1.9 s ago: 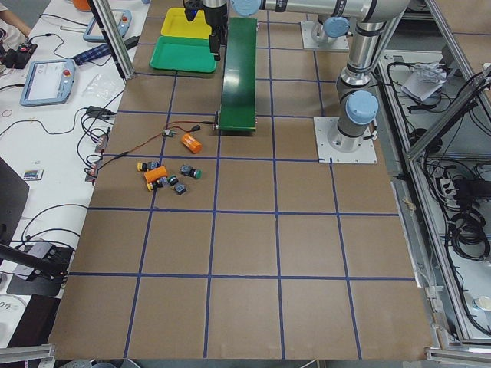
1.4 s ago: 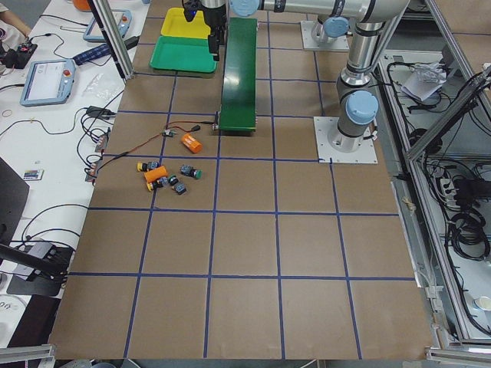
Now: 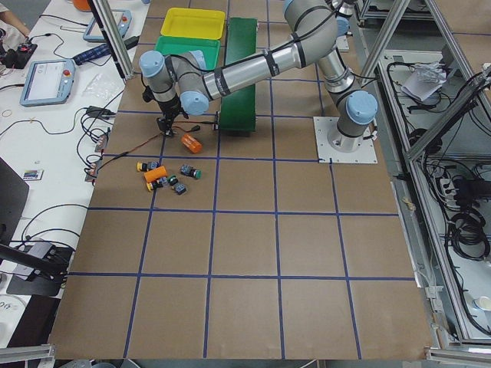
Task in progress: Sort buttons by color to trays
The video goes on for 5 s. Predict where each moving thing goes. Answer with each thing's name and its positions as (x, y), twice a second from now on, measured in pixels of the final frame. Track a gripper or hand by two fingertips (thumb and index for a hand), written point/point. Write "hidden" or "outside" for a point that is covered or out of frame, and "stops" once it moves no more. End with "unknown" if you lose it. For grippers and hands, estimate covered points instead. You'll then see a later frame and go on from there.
orange cylinder with white print: (191, 143) (192, 140) (193, 136) (194, 133) (210, 116) (225, 101) (229, 103) (233, 105) (235, 106) (236, 103) (236, 101)
person's hand: (28, 36)/(31, 39) (28, 36)/(31, 39) (28, 36)/(30, 39) (28, 36)/(30, 39) (28, 36)/(30, 39) (27, 35)/(29, 38) (18, 25)/(21, 25) (10, 15)/(13, 13) (5, 10)/(7, 6) stops
robot's left gripper: (173, 134)/(187, 119) (176, 147)/(191, 133) (186, 150)/(197, 138) (188, 137)/(196, 130) (207, 108)/(217, 102) (221, 104)/(232, 100) (231, 109)/(241, 106) (233, 111)/(243, 107) (224, 103)/(243, 96) (194, 103)/(213, 95) (166, 133)/(181, 119)

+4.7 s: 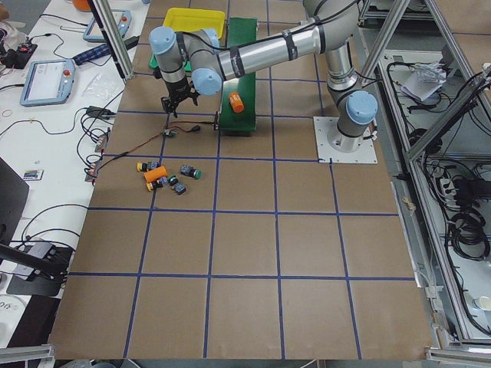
orange cylinder with white print: (236, 102) (236, 99) (236, 96) (236, 94) (237, 91) (237, 89) (237, 86) (238, 84) (238, 82) (238, 79) (239, 77)
yellow push button: (147, 166) (147, 166) (147, 166) (147, 166) hidden hidden hidden hidden (201, 98) (218, 90) (232, 85)
robot's left gripper: (177, 117)/(195, 106) (162, 147)/(172, 130) (155, 160)/(160, 143) (145, 167)/(151, 150) (146, 172)/(152, 154) (149, 174)/(154, 159) (152, 164)/(155, 156) (173, 127)/(176, 119) (206, 104)/(210, 97) (226, 92)/(229, 85) (235, 90)/(240, 84)

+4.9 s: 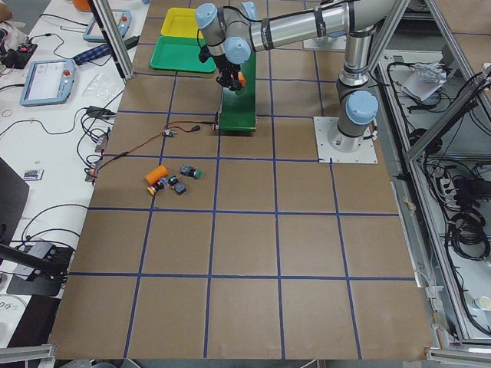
orange cylinder with white print: (239, 77) hidden hidden hidden hidden hidden hidden (239, 60) (239, 58) (239, 55) (239, 53)
yellow push button: (232, 83) (233, 90) (234, 98) (235, 100) (237, 102) hidden hidden hidden hidden (237, 90) hidden
plain orange cylinder: (156, 175) (156, 175) (156, 175) (156, 175) (156, 175) (156, 175) (156, 175) (156, 175) (156, 175) (157, 174) (166, 158)
person's hand: (8, 13)/(5, 7) (8, 13)/(5, 7) (8, 13)/(5, 7) (8, 13)/(6, 7) (8, 14)/(6, 8) (14, 21)/(14, 17) (23, 31)/(25, 32) (28, 36)/(31, 39) stops
robot's left gripper: (233, 91)/(237, 84) (236, 90)/(242, 85) (234, 104)/(240, 99) (234, 111)/(241, 106) (225, 108)/(242, 98) (193, 119)/(210, 107) (165, 155)/(180, 140) (151, 172)/(169, 158) (147, 178)/(164, 164) stops

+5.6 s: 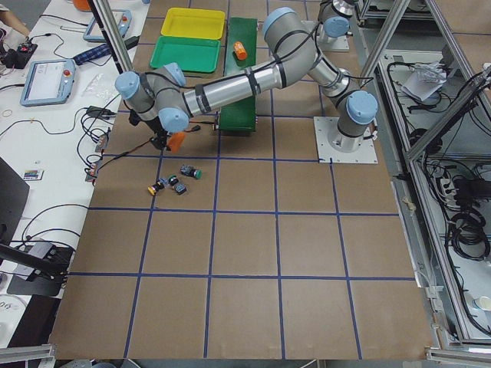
orange cylinder with white print: (239, 51) hidden hidden hidden hidden hidden hidden hidden hidden hidden (240, 28)
plain orange cylinder: (176, 140) (200, 122) (224, 105) (235, 98) (236, 100) (237, 102) (237, 102) (236, 101) (235, 100) (235, 97) (235, 94)
person's hand: (28, 36)/(31, 39) (28, 36)/(31, 39) (28, 36)/(31, 39) outside outside outside outside outside (29, 25)/(34, 25) (29, 27)/(33, 28) (30, 30)/(33, 32)
robot's left gripper: (171, 148)/(179, 132) (211, 112)/(215, 95) (229, 103)/(232, 88) (234, 107)/(236, 93) (239, 109)/(241, 96) (237, 110)/(238, 97) (234, 110)/(235, 95) (229, 105)/(230, 90) (208, 108)/(211, 92) (188, 145)/(196, 128) (182, 171)/(192, 154)
robot's right gripper: outside outside outside outside outside outside outside outside stops

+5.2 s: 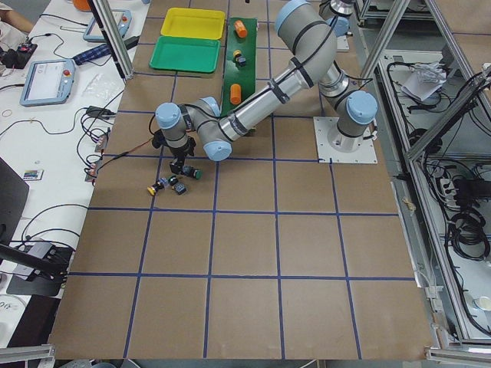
orange cylinder with white print: (240, 28) (240, 27) (241, 26) hidden hidden hidden hidden hidden (237, 16) (233, 12) (229, 12)
yellow push button: (239, 58) (239, 56) (239, 53) hidden hidden hidden hidden hidden (226, 21) (215, 11) (209, 10)
plain orange cylinder: (236, 94) hidden hidden hidden hidden (238, 82) (238, 79) (238, 76) (239, 73) (239, 71) (239, 68)
large green push button: (190, 172) (197, 158) (204, 143) (216, 130) (229, 116) (237, 106) (238, 103) (238, 100) (239, 97) (239, 95) hidden
small green push button: (176, 185) (176, 185) (176, 185) (176, 185) (176, 185) (176, 185) (176, 185) (176, 185) (178, 183) (180, 177) (198, 142)
robot's left gripper: (182, 173)/(192, 156) (185, 173)/(192, 160) (196, 147)/(199, 140) (217, 119)/(219, 112) (232, 109)/(233, 102) (220, 111)/(222, 95) (192, 146)/(200, 129) (175, 180)/(188, 163) (172, 192)/(187, 177) (179, 186)/(185, 179) (197, 146)/(202, 138)
robot's right gripper: (248, 4)/outside (238, 15)/(250, 9) (230, 32)/(244, 27) (231, 42)/(245, 35) (232, 47)/(245, 40) (234, 51)/(247, 44) (238, 52)/(247, 47) (237, 45)/(242, 42) (224, 24)/(228, 20) (214, 15)/(217, 11) (210, 15)/(211, 11)

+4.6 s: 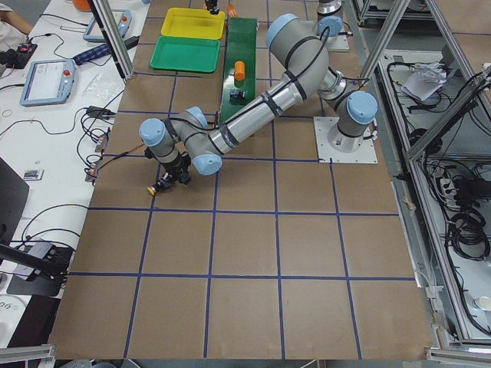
yellow push button: (213, 9) (208, 10) (208, 16) (208, 20) stops
plain orange cylinder: (239, 71) (239, 67) hidden hidden hidden (239, 59) (240, 56) (240, 53) (240, 51) (240, 48) (241, 46)
large green push button: (239, 94) hidden hidden (239, 87) hidden hidden hidden (240, 74) (241, 72) (241, 70) (242, 67)
small green push button: (181, 176) (203, 132) (219, 111) (230, 98) (230, 100) (231, 100) hidden hidden (231, 90) (231, 89) (232, 86)
person's hand: (30, 31)/(33, 33) (30, 31)/(33, 33) (30, 31)/(33, 33) (29, 32)/(33, 34) (28, 35)/(31, 38) (27, 37)/(30, 40) (26, 37)/(29, 41) (26, 37)/(29, 41) (16, 21)/(15, 19) (8, 12)/(6, 6) (6, 13)/(4, 7)
robot's left gripper: (181, 181)/(187, 174) (204, 136)/(207, 128) (227, 109)/(229, 102) (232, 105)/(233, 99) (235, 110)/(236, 97) (227, 105)/(229, 90) (204, 112)/(206, 96) (168, 144)/(172, 126) (148, 181)/(150, 161) (151, 193)/(152, 173) (154, 196)/(154, 177)
robot's right gripper: (213, 14)/(215, 10) (210, 16)/(211, 12) (208, 20)/(210, 14) (213, 14)/(215, 4) outside outside outside outside outside stops

